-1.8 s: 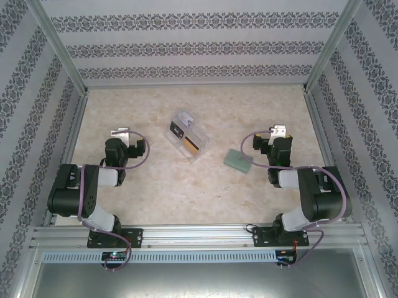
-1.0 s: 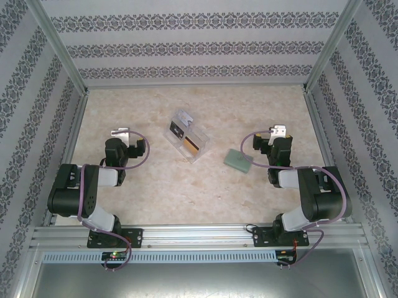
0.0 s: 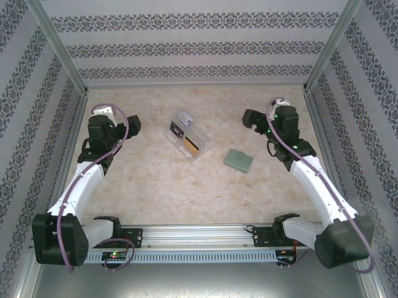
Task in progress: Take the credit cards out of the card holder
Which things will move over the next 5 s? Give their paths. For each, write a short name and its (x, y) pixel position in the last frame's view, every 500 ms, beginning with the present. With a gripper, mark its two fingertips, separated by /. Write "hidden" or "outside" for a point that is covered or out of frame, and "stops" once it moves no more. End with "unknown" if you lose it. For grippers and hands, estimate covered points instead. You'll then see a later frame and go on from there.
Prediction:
green card holder: (238, 161) (238, 161) (238, 161) (238, 161) (238, 161) (238, 161) (232, 164) (218, 171) (215, 173) stops
clear acrylic card stand: (187, 137) (187, 137) (187, 137) (185, 135) (184, 123) stops
robot's left gripper: (114, 123)/(135, 118) (115, 130)/(135, 123) (114, 130)/(134, 123) (111, 129)/(132, 123) (113, 130)/(134, 124) (117, 132)/(137, 125) (121, 134)/(140, 128) (127, 136)/(145, 129) (137, 143)/(152, 133) (151, 153)/(165, 142) (164, 161)/(178, 151)
robot's right gripper: (248, 113)/(269, 119) (199, 153)/(218, 152) (191, 159)/(204, 157) (189, 157)/(199, 156) (195, 143)/(205, 143) (207, 140)/(222, 141) (234, 154)/(248, 158) (215, 163)/(228, 167) (212, 164)/(225, 168) (212, 160)/(226, 163) (212, 165)/(226, 167)

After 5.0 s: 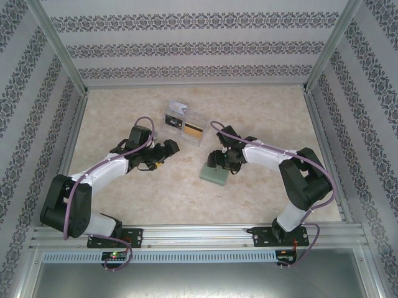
green card holder: (215, 174) (197, 179) (197, 179) (196, 177) (198, 172) (202, 166) (201, 168) (200, 169) stops
robot's left gripper: (164, 161)/(178, 151) (172, 174)/(184, 165) (183, 181)/(189, 175) (188, 181)/(195, 175) (192, 176)/(195, 173) (197, 167)/(198, 167) (196, 169)/(196, 169) stops
robot's right gripper: (211, 165)/(226, 167) (198, 174)/(209, 178) (204, 179)/(211, 181) (202, 178)/(207, 180) (202, 175)/(209, 178) (201, 166)/(209, 168) (201, 167)/(209, 168) (209, 165)/(214, 165) (207, 166)/(215, 167) (199, 167)/(204, 167) (204, 168)/(204, 168)

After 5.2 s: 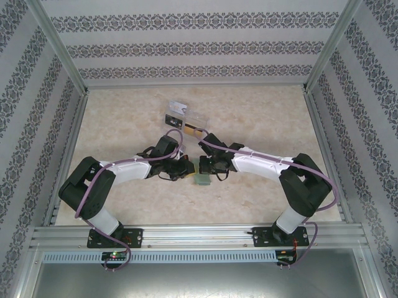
green card holder: (201, 172) (200, 171) (198, 172) (195, 173) (192, 173) (190, 172) (193, 168) (200, 166) stops
orange credit card: hidden hidden hidden hidden hidden (193, 166) (198, 163) (204, 163) (207, 165) stops
black credit card: hidden hidden hidden hidden hidden (187, 178) (190, 171) (194, 167) stops
robot's left gripper: (195, 172)/(195, 172) (194, 172)/(194, 172) (189, 173)/(199, 167) (174, 164)/(190, 155) (158, 159)/(173, 149) (157, 157)/(173, 146) (164, 153)/(178, 142) (172, 157)/(185, 148) (188, 158)/(197, 153) (196, 161)/(201, 158) (198, 162)/(202, 160)
robot's right gripper: (206, 169)/(206, 169) (220, 169)/(221, 170) (210, 168)/(219, 169) (213, 169)/(214, 169) (201, 158)/(201, 158) (195, 155)/(196, 155) (202, 151)/(203, 152) (210, 155)/(210, 155) (223, 157)/(231, 159) (211, 155)/(215, 156) (212, 163)/(216, 164)

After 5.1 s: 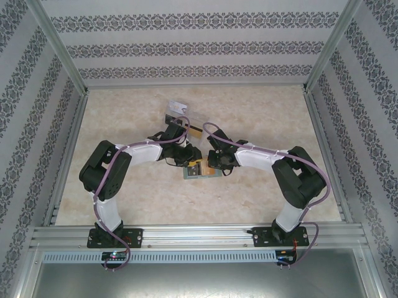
orange credit card: (208, 166) (207, 165) (206, 165) (206, 165) (198, 153) (188, 138) (183, 128) (185, 124) (188, 124) (190, 125) (192, 127)
robot's left gripper: (198, 162)/(202, 160) (198, 164)/(201, 162) (198, 165)/(202, 162) (200, 163)/(202, 162) (198, 163)/(198, 163) (182, 141)/(182, 141) (179, 123)/(179, 123) (179, 123)/(179, 123) (149, 136)/(162, 124) (122, 136)/(142, 128) (120, 141)/(141, 135)
robot's right gripper: (212, 164)/(216, 164) (212, 163)/(215, 164) (210, 163)/(213, 164) (210, 163)/(213, 164) (211, 163)/(213, 164) (202, 145)/(213, 148) (191, 127)/(198, 134) (189, 124)/(191, 127) (193, 129)/(193, 129) (190, 118)/(190, 118) (192, 124)/(192, 124)

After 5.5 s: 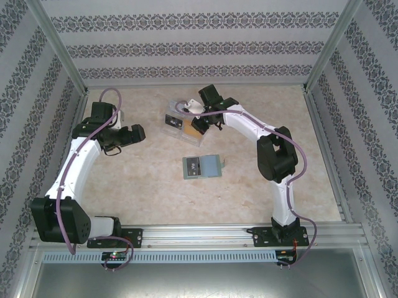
robot's left gripper: (121, 143)/(141, 136) (123, 144)/(144, 137) (126, 144)/(145, 137) (133, 146)/(150, 138) (151, 151)/(166, 142) (178, 160)/(187, 156) (187, 164)/(190, 162) stops
robot's right gripper: (195, 125)/(195, 125) (196, 127)/(197, 126) (197, 125)/(204, 119) (202, 150)/(214, 151) (197, 160)/(203, 162) (198, 164)/(202, 165) (198, 165)/(202, 166) stops

